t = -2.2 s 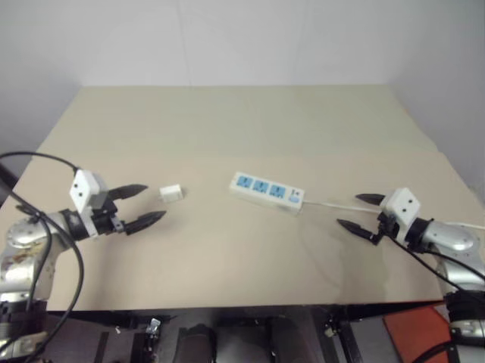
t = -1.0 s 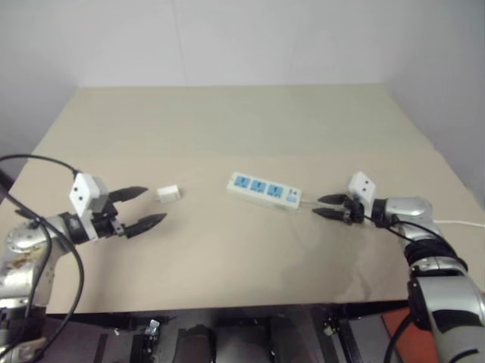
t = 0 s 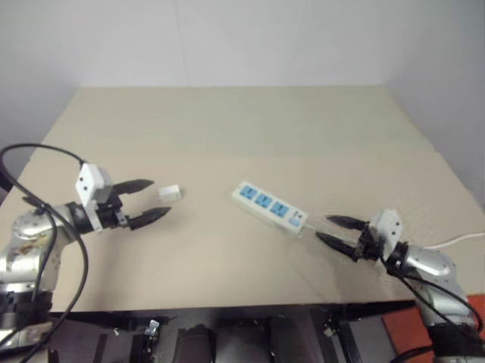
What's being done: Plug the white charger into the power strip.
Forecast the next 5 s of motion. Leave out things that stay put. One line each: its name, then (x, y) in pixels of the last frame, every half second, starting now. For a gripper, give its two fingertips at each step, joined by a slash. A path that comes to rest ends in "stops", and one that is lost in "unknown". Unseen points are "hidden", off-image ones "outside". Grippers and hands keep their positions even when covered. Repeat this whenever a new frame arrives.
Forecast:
white charger: (169, 194) (169, 194) (169, 194) (169, 194) (169, 194) (169, 194) (169, 194) (168, 193) (181, 180) (207, 176) (225, 204)
white power strip with blue sockets: (270, 208) (270, 208) (269, 209) (267, 210) (263, 209) (260, 208) (262, 207) (262, 206) (262, 207) (257, 215) (246, 226)
left gripper: (155, 182)/(172, 207) (153, 185)/(171, 211) (150, 190)/(168, 215) (156, 181)/(172, 207) (172, 158)/(185, 186) (185, 159)/(193, 186) (180, 172)/(187, 200) (180, 182)/(186, 203) (196, 172)/(199, 182) (222, 160)/(224, 170) (238, 184)/(238, 194)
right gripper: (326, 218)/(314, 233) (308, 206)/(292, 229) (296, 208)/(281, 230) (289, 209)/(273, 231) (286, 207)/(271, 229) (283, 206)/(269, 227) (284, 206)/(270, 226) (285, 206)/(271, 226) (285, 206)/(271, 226) (281, 211)/(268, 234) (270, 217)/(261, 244)

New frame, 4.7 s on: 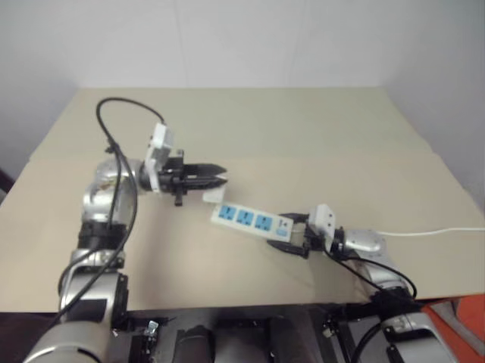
white charger: (214, 191) (233, 213) (249, 220) (252, 222) (251, 223) (249, 224) (248, 223) (247, 225) (245, 230) stops
white power strip with blue sockets: (252, 223) (242, 229) (237, 232) (235, 234) stops
left gripper: (227, 170)/(228, 181) (245, 193)/(245, 203) (261, 203)/(261, 214) (266, 206)/(264, 217) (264, 208)/(263, 219) (262, 208)/(260, 220) (260, 209)/(259, 220) (260, 212)/(258, 223) (256, 219)/(254, 231) (255, 221)/(252, 234) (249, 219)/(243, 245)
right gripper: (277, 216)/(266, 241) (265, 218)/(257, 246) (262, 220)/(253, 248) (263, 221)/(252, 249) (262, 221)/(252, 250) (260, 221)/(251, 250) (260, 221)/(251, 250) (259, 222)/(251, 250) stops

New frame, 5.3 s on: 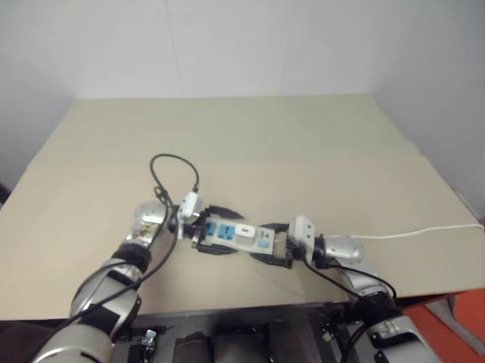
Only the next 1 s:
white charger: (244, 234) (251, 232) (256, 231)
left gripper: (245, 218)/(238, 251) (179, 198)/(183, 228) (139, 201)/(149, 232)
right gripper: (258, 226)/(249, 254) (278, 222)/(272, 253) (318, 219)/(313, 252)

